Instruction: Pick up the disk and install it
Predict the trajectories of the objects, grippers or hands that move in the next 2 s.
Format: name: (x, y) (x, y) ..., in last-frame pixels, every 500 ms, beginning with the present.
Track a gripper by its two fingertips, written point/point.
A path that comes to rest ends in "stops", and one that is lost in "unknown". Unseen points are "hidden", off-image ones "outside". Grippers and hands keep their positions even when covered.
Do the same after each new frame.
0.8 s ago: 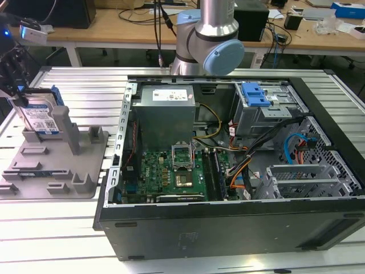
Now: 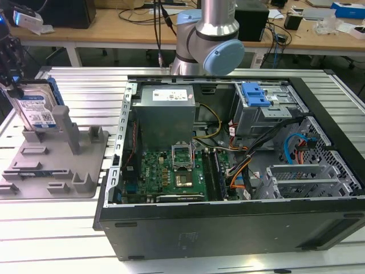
hard disk in blue caddy: (38, 106) (34, 99) (30, 90) (24, 78) (17, 62)
gripper: (22, 89)/(17, 96) (18, 81)/(13, 88) (14, 73)/(8, 80) (6, 59)/(0, 66) outside

